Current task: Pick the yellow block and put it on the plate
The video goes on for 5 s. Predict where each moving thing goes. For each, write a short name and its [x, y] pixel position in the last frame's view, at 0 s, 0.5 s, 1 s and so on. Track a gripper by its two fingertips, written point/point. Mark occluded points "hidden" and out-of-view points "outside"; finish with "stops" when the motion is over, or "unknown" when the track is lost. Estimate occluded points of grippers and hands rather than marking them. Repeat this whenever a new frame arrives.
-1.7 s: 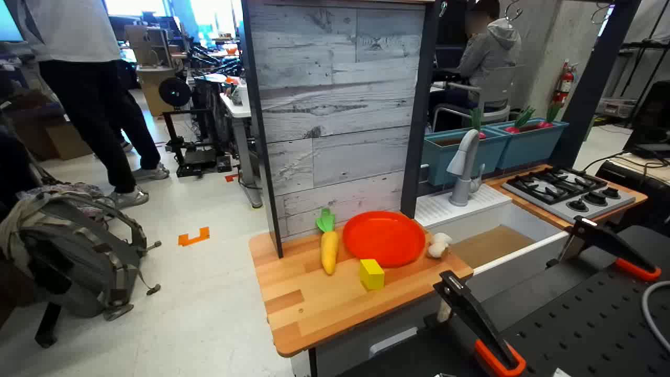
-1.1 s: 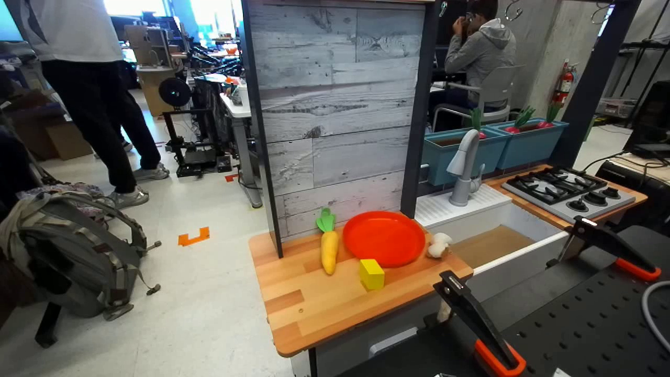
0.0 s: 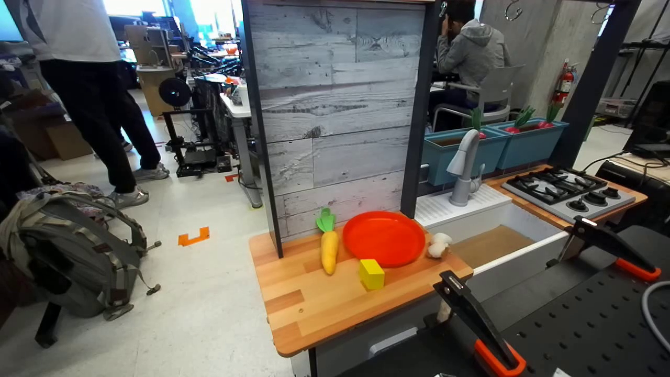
gripper: outside outside [554, 98]/[483, 87] [473, 175]/[413, 170] [434, 224]/[381, 221] [407, 255]/[357, 254] [406, 272]/[358, 272] [398, 286]/[370, 288] [383, 290]/[382, 290] [396, 286]/[375, 289] [418, 255]/[375, 268]

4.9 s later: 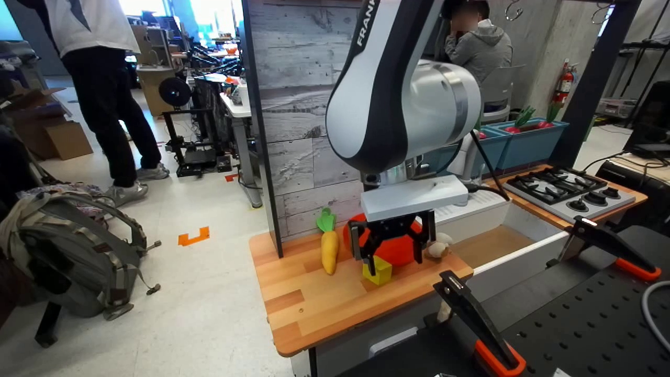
yellow block: [377, 270] [377, 270] [377, 270] [377, 270] [377, 270] [377, 270] [377, 270] [378, 272] [376, 272] [369, 257] [371, 234]
gripper: [416, 261]/[375, 272] [417, 244]/[374, 260] [416, 248]/[373, 264] [409, 253]/[366, 268] [406, 261]/[364, 277] [401, 262]/[360, 277] [396, 259]/[360, 272] [384, 267]/[370, 273] [384, 268]/[369, 273] [374, 257]/[358, 261] [381, 221]/[365, 222]

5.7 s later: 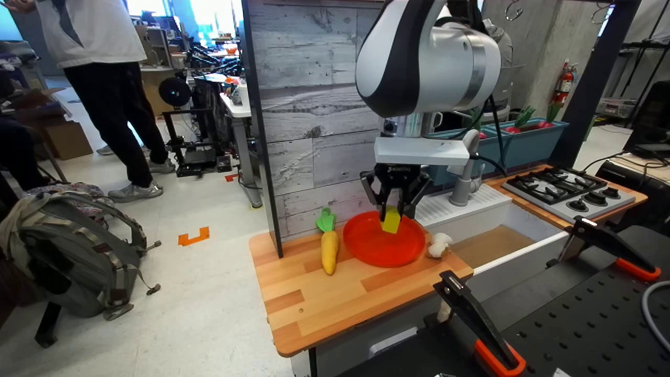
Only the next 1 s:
yellow block: [390, 220] [391, 235] [390, 238]
gripper: [398, 218]/[383, 218] [399, 233]/[385, 234] [397, 240]/[381, 241]

